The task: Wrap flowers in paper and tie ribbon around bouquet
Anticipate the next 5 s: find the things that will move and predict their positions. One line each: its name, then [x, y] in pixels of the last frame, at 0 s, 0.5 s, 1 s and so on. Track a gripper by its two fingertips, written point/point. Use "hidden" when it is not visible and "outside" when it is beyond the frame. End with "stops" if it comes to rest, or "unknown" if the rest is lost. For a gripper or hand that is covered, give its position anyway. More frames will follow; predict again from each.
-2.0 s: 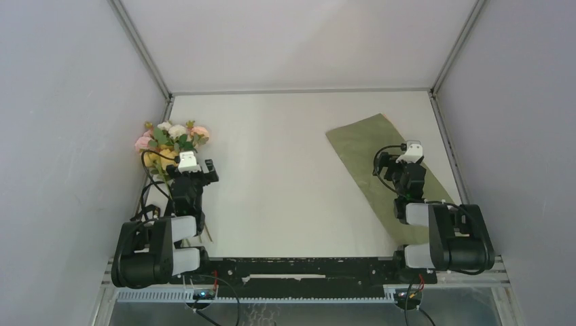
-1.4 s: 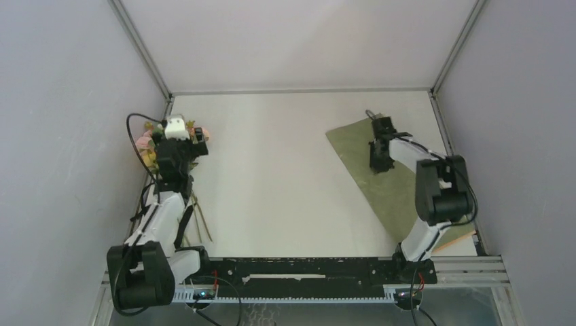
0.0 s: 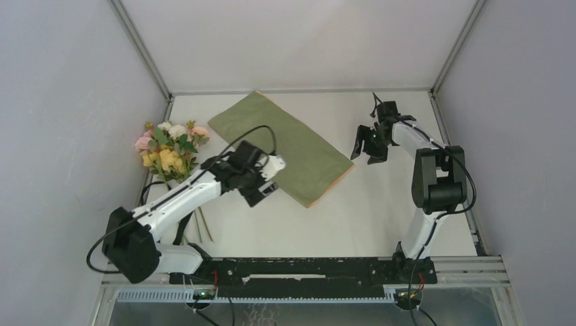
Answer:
green and orange wrapping paper: [281, 148] [281, 148] [280, 147] [278, 146] [275, 144] [272, 143] [270, 140] [270, 140] [270, 140] [269, 139] [268, 135]
robot's left gripper: [247, 180]/[260, 199] [315, 178]/[321, 201] [303, 185]/[309, 207] [298, 183]/[305, 204] [298, 184]/[305, 205] [297, 185]/[304, 204] [299, 196]/[299, 196] [299, 194]/[299, 194] [299, 194]/[299, 194] [299, 194]/[299, 194] [294, 191]/[298, 201]
robot's right gripper: [353, 158]/[368, 162] [344, 172]/[352, 175] [327, 180]/[333, 183] [324, 175]/[330, 179] [323, 176]/[328, 180] [322, 174]/[325, 177] [320, 174]/[324, 178] [317, 172]/[321, 176] [314, 172]/[319, 177] [313, 169]/[317, 174] [316, 165]/[316, 165]

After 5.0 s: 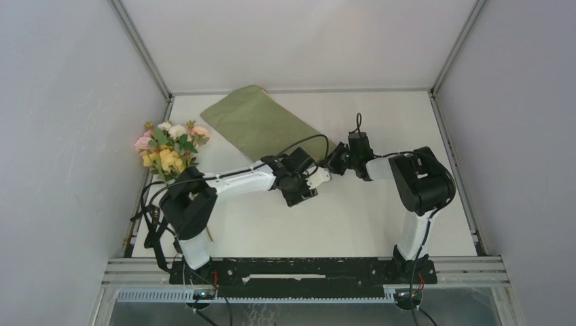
green and orange wrapping paper: [268, 135] [311, 132] [313, 158] [296, 165] [279, 171] [274, 171] [255, 161] [255, 165] [254, 166] [253, 168] [277, 162]
robot's left gripper: [292, 188]/[297, 202] [239, 143]/[255, 155] [204, 146]/[225, 148] [205, 155]/[225, 155] [257, 167]/[273, 178] [267, 180]/[267, 180] [230, 157]/[230, 157] [216, 170]/[216, 170] [215, 172]/[215, 172] [214, 171]/[214, 171] [208, 165]/[208, 165]
robot's right gripper: [318, 165]/[318, 165] [348, 139]/[348, 139] [293, 183]/[293, 183] [266, 221]/[266, 221] [262, 223]/[262, 223] [263, 223]/[263, 223] [266, 226]/[271, 206] [310, 165]/[329, 161] [290, 152]/[307, 153] [285, 157]/[286, 158] [353, 144]/[353, 144]

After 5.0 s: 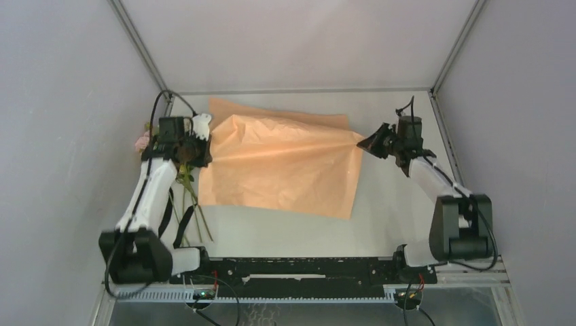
green and orange wrapping paper: [281, 160] [299, 155] [313, 169] stops
pink flower stem: [155, 164] [155, 164] [155, 164] [155, 164] [155, 164] [155, 164] [184, 129] [215, 92] [237, 70] [239, 76] [259, 94]
robot's left gripper: [210, 159]/[210, 159] [239, 124]/[239, 124] [223, 122]/[242, 135] [162, 175]/[174, 175] [165, 183]/[173, 182] [165, 188]/[169, 187] [150, 171]/[150, 171] [211, 120]/[211, 120] [253, 125]/[253, 125] [255, 130]/[256, 131] [229, 138]/[250, 140]
robot's right gripper: [357, 146]/[357, 146] [350, 192]/[350, 192] [359, 184]/[374, 192] [347, 184]/[364, 187] [340, 184]/[357, 186] [339, 185]/[356, 187] [339, 184]/[357, 185] [278, 169]/[295, 156] [230, 156]/[245, 143] [244, 157]/[244, 157] [299, 151]/[299, 151]

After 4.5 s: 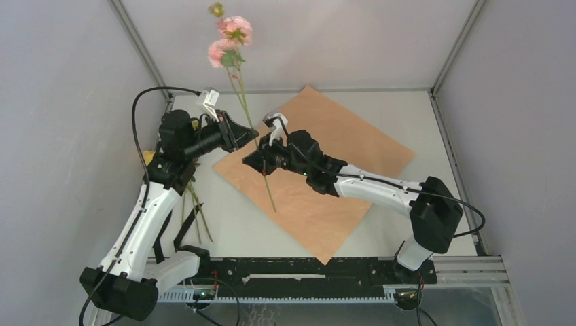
pink flower stem: [239, 77] [260, 95] [281, 114] [302, 133] stops
white flower stem: [180, 158] [181, 157] [181, 157] [182, 157] [182, 156] [191, 148] [207, 131] [200, 130] [209, 137] stops
yellow flower stem: [179, 176] [179, 176] [179, 176] [179, 176] [180, 176] [188, 166] [201, 152] [197, 148] [201, 146] [197, 144] [192, 143]
peach flower stem: [192, 159] [193, 159] [193, 159] [194, 159] [195, 158] [202, 154] [215, 150] [212, 144] [216, 146] stops
robot's left gripper: [255, 131]/[257, 131] [226, 139]/[247, 140] [174, 174]/[193, 170] [181, 183]/[195, 180] [185, 186]/[200, 183] [190, 179]/[190, 179] [201, 163]/[201, 163] [199, 157]/[199, 157] [194, 155]/[200, 155] [199, 161]/[204, 161] [200, 172]/[205, 173]
robot's right gripper: [246, 157]/[246, 157] [301, 151]/[301, 151] [313, 167]/[321, 166] [311, 165]/[321, 164] [332, 165]/[343, 165] [339, 156]/[349, 156] [342, 161]/[352, 160] [335, 164]/[344, 162] stops

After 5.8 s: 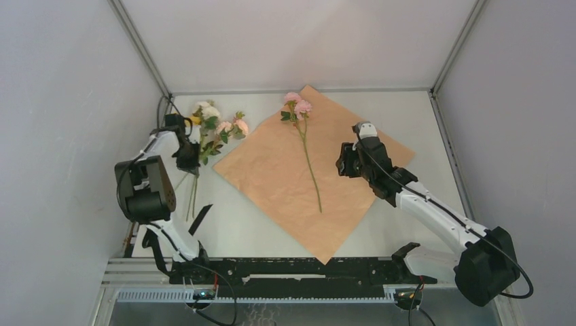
white flower stem: [203, 138] [178, 116] [235, 137] [257, 115] [278, 93] [302, 98] [321, 128] [327, 133] stops
yellow flower stem: [189, 141] [189, 141] [198, 160] [197, 160] [197, 160] [196, 159] [197, 158] [199, 157] [185, 133] [171, 109] [135, 84]
peach flower stem: [216, 146] [212, 138] [224, 152] [224, 152] [225, 152] [225, 151] [225, 151] [225, 150] [208, 141] [186, 146] [138, 123]
robot's left gripper: [197, 173]/[197, 173] [175, 130]/[175, 130] [221, 138]/[221, 138] [241, 158]/[241, 158] [228, 160]/[245, 165] [193, 165]/[212, 170] [204, 165]/[217, 161] [205, 157]/[212, 153] [184, 142]/[184, 142] [162, 106]/[162, 106] [141, 100]/[141, 100]
robot's right gripper: [338, 163]/[348, 162] [336, 161]/[346, 159] [277, 152]/[290, 151] [245, 139]/[253, 152] [246, 142]/[246, 142] [298, 109]/[298, 109] [318, 149]/[325, 147] [318, 147]/[326, 145] [314, 154]/[323, 151] [306, 152]/[315, 149] [274, 154]/[282, 150]

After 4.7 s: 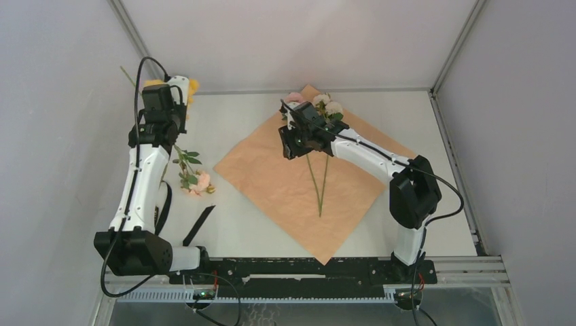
yellow flower stem: [171, 106] [101, 63] [179, 81] [200, 96] [221, 112] [242, 127] [242, 135] [248, 139] [264, 133] [281, 126] [292, 122]
peach flower stem: [180, 156] [98, 92] [179, 128] [205, 147] [231, 166] [256, 185] [260, 190] [263, 188] [264, 170] [265, 153] [265, 141]
robot's left gripper: [174, 120]/[174, 120] [111, 70]/[111, 70] [170, 90]/[170, 90] [214, 128]/[214, 128] [234, 136]/[234, 136] [218, 116]/[231, 146] [210, 128]/[202, 155] [211, 143]/[206, 156] [190, 146]/[190, 146] [189, 146]/[189, 146] [222, 166]/[222, 166]
robot's right gripper: [286, 155]/[295, 151] [273, 156]/[280, 152] [263, 154]/[272, 149] [238, 122]/[246, 127] [229, 115]/[231, 119] [237, 121]/[237, 121] [236, 127]/[236, 127] [240, 130]/[240, 130] [284, 113]/[284, 113] [302, 114]/[302, 114] [298, 113]/[303, 115]

